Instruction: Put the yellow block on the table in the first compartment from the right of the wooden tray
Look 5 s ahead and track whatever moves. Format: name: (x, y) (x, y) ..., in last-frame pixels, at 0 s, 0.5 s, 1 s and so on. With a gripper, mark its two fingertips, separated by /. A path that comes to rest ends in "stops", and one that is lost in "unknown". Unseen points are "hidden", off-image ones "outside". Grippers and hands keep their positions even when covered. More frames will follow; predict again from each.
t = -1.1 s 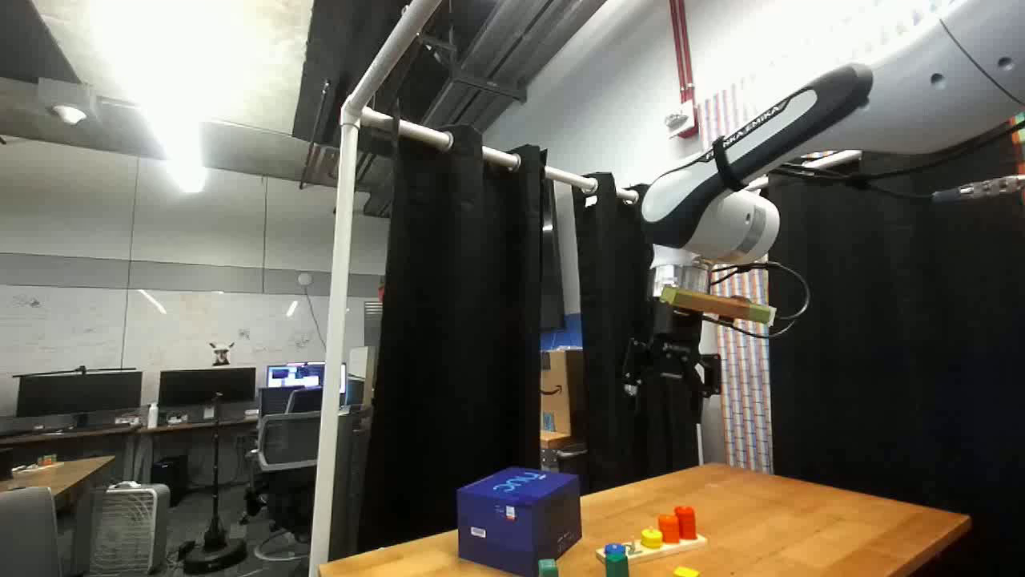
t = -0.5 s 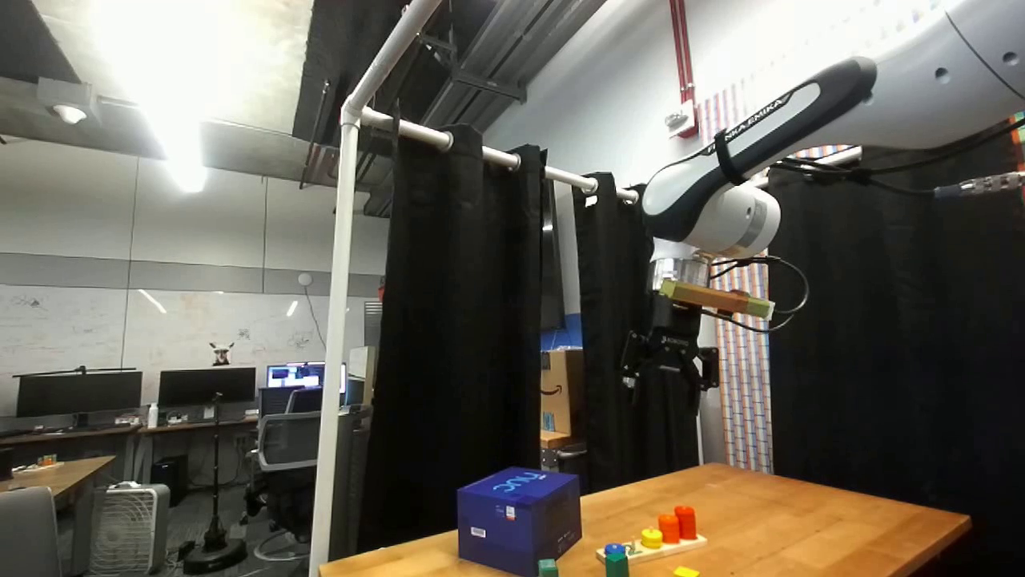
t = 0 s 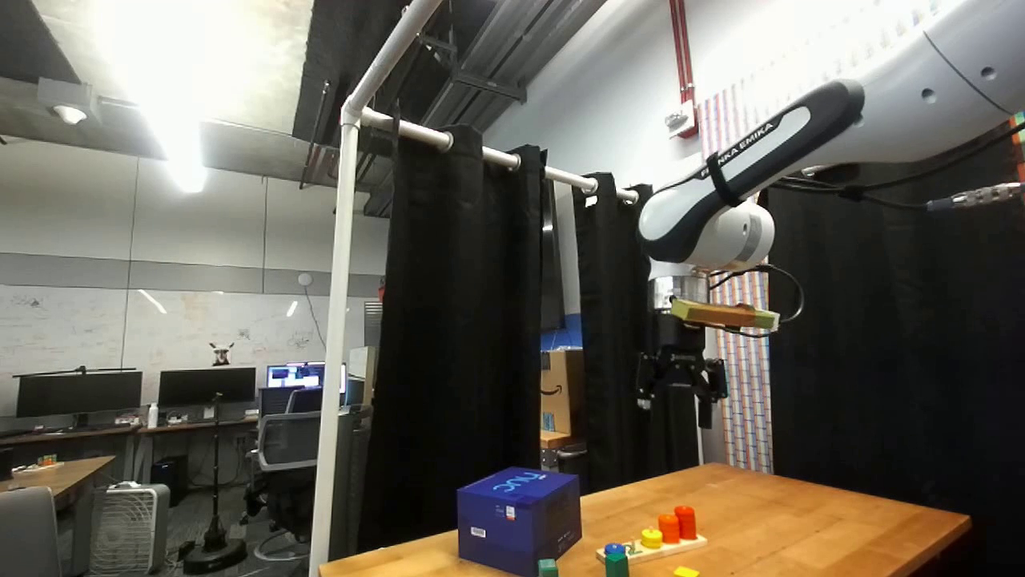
yellow block: (685, 574) (685, 574) (685, 574) (685, 574) (685, 574) (685, 574) (686, 573) (687, 570) (685, 568) (672, 563) (651, 572)
gripper: (704, 426)/(654, 426) (716, 463)/(678, 474) (715, 493)/(690, 511) (713, 514)/(691, 533) (718, 539)/(696, 558) (709, 558)/outside (701, 565)/outside (689, 567)/(682, 574) (686, 565)/(679, 572) (674, 560)/(667, 567) outside

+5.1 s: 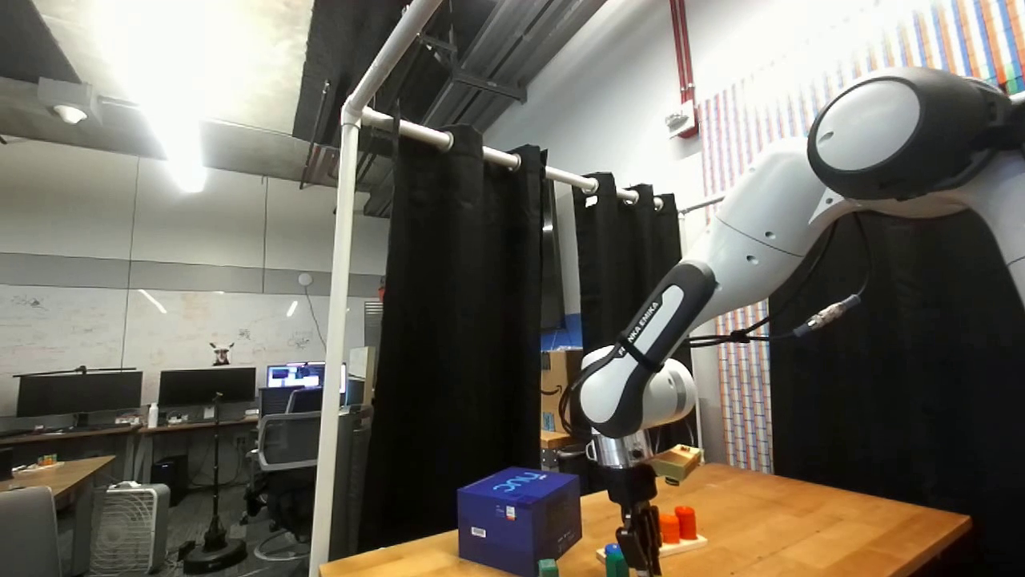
gripper: outside outside outside outside outside outside outside outside outside (631, 571)/outside (674, 496)/(673, 513)

